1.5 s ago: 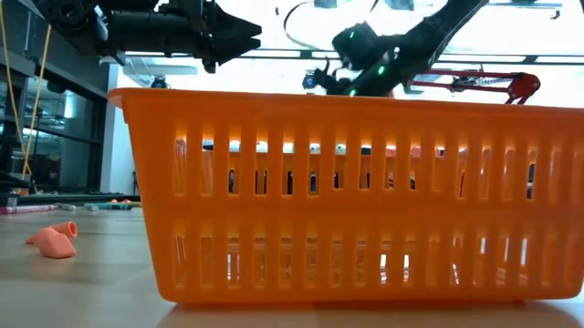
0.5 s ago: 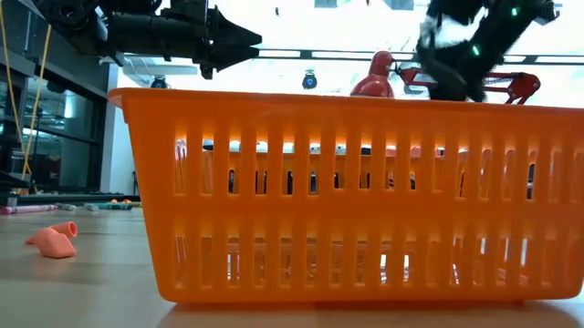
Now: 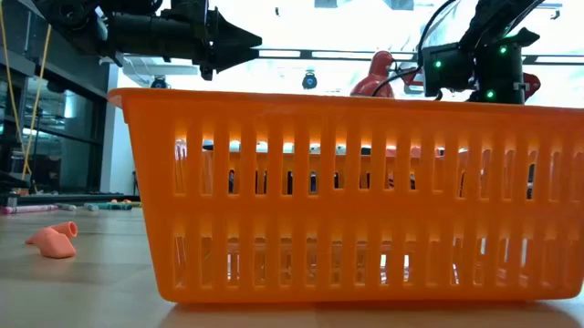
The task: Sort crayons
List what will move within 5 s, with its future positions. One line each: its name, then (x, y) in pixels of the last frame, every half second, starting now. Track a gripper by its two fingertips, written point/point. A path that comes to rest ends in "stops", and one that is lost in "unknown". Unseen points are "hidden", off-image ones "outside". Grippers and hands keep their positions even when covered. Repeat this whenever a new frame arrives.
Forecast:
dark red crayon: hidden hidden hidden hidden hidden hidden hidden hidden hidden (356, 100) (339, 72)
robot's right gripper: (501, 185)/(513, 182) (522, 193)/(516, 190) (538, 211)/(531, 205) (538, 205)/(528, 199) (522, 204)/(505, 199) (516, 214)/(499, 208) (509, 213)/(502, 211) (512, 206)/(512, 206) (458, 169)/(458, 169) (357, 101)/(357, 101) (342, 74)/(342, 74)

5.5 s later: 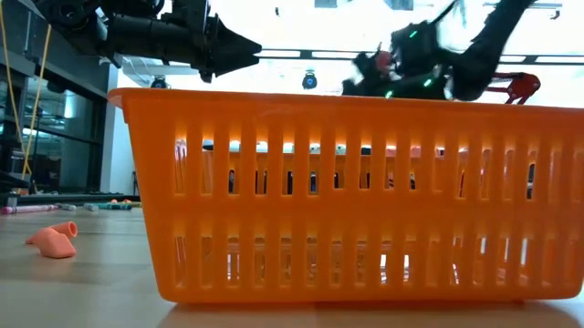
robot's left gripper: (260, 59)/(262, 49) (259, 66)/(261, 57) (259, 67)/(261, 57) (258, 73)/(260, 63) (258, 73)/(261, 64) (211, 136)/(216, 139) (193, 167)/(193, 173) (192, 189)/(183, 196) (186, 201)/(177, 206) (185, 205)/(178, 208) (177, 204)/(171, 206)
robot's right gripper: (314, 119)/(314, 119) (299, 146)/(299, 146) (299, 141)/(304, 143) (311, 126)/(313, 131) (318, 118)/(319, 119) (324, 109)/(324, 110) (373, 83)/(375, 88) (368, 34)/(369, 43) (366, 38)/(368, 46) stops

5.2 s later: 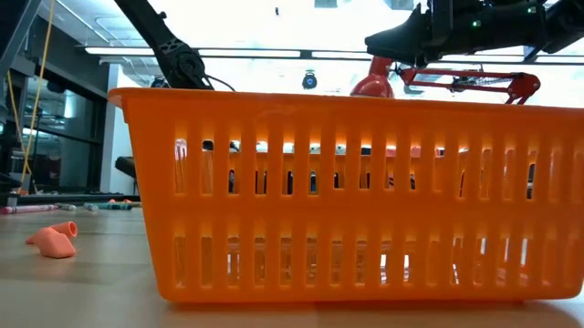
robot's left gripper: (169, 203)/(163, 205) (168, 206)/(164, 206) (178, 204)/(178, 204) (246, 136)/(246, 136) (274, 57)/(274, 57) (272, 57)/(272, 57) (298, 122)/(298, 122) (299, 140)/(300, 141) (297, 118)/(301, 116) (275, 76)/(276, 65) (265, 77)/(266, 70)
robot's right gripper: (367, 42)/(368, 49) (367, 42)/(368, 50) (367, 42)/(368, 50) (367, 49)/(368, 56) (367, 50)/(368, 57) (367, 52)/(368, 59) (367, 53)/(368, 59) (367, 56)/(368, 62) (367, 57)/(369, 63) (368, 62)/(369, 69) (368, 66)/(370, 73)

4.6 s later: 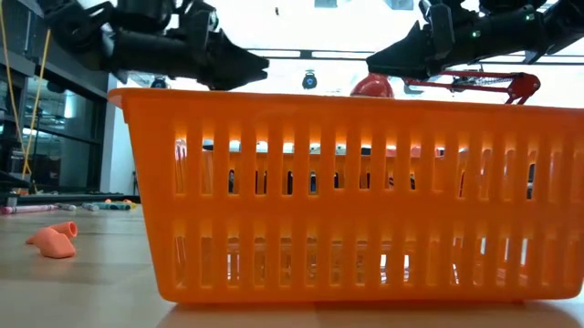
robot's right gripper: (368, 62)/(369, 69) (368, 67)/(370, 75) (370, 75)/(372, 83) (435, 159)/(451, 157) (467, 203)/(480, 195) (475, 203)/(488, 194) (479, 211)/(492, 200) (477, 216)/(487, 206) (480, 220)/(481, 213) (486, 221)/(483, 218) (483, 220)/(483, 220)

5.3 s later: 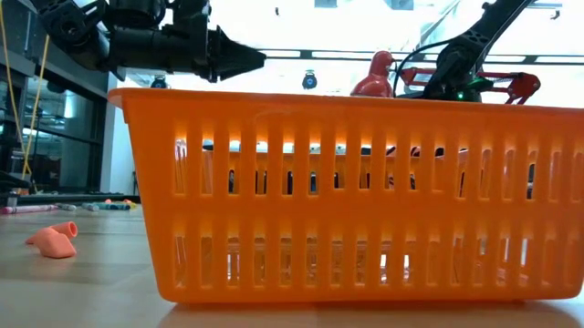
brown crayon: hidden hidden hidden (345, 79) (319, 82) hidden hidden hidden hidden hidden hidden
robot's left gripper: (265, 61)/(267, 54) (261, 58)/(263, 50) (260, 55)/(262, 47) (260, 54)/(261, 46) (260, 55)/(261, 47) (259, 63)/(261, 56) (259, 64)/(261, 57) (259, 65)/(261, 58) (257, 83)/(257, 78) (250, 94)/(258, 90) (171, 111)/(178, 113)
robot's right gripper: (485, 220)/(485, 220) (481, 203)/(481, 203) (431, 157)/(431, 157) (345, 76)/(345, 76) (330, 64)/(330, 64) (306, 135)/(307, 135) (311, 160)/(311, 160) (307, 158)/(315, 161) (332, 116)/(337, 122) (345, 100)/(348, 108) (346, 103)/(349, 112)

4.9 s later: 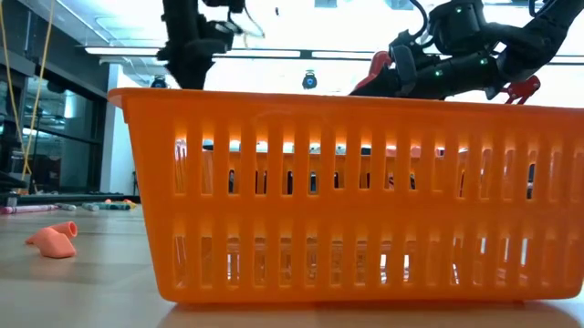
pink crayon: (29, 209) (29, 209) (29, 209) (29, 209) (29, 209) (30, 209) (32, 209) (32, 209) (32, 209) (40, 209) (68, 210)
pale green crayon: (66, 207) (66, 207) (66, 207) (66, 207) (66, 207) (67, 207) (72, 207) (78, 207) stops
robot's left gripper: (186, 102)/(193, 104) (100, 158)/(107, 163) (60, 178)/(70, 187) (50, 188)/(66, 195) (48, 191)/(66, 197) (62, 190)/(80, 196) (57, 203)/(74, 209) (52, 193)/(69, 199) (43, 203)/(58, 212) (46, 209)/(60, 215) (85, 197)/(99, 200)
robot's right gripper: (345, 101)/(349, 110) (349, 112)/(352, 121) (348, 112)/(352, 122) (348, 112)/(352, 122) (348, 112)/(352, 122) (348, 112)/(352, 122) (349, 113)/(352, 123) (350, 117)/(354, 127) stops

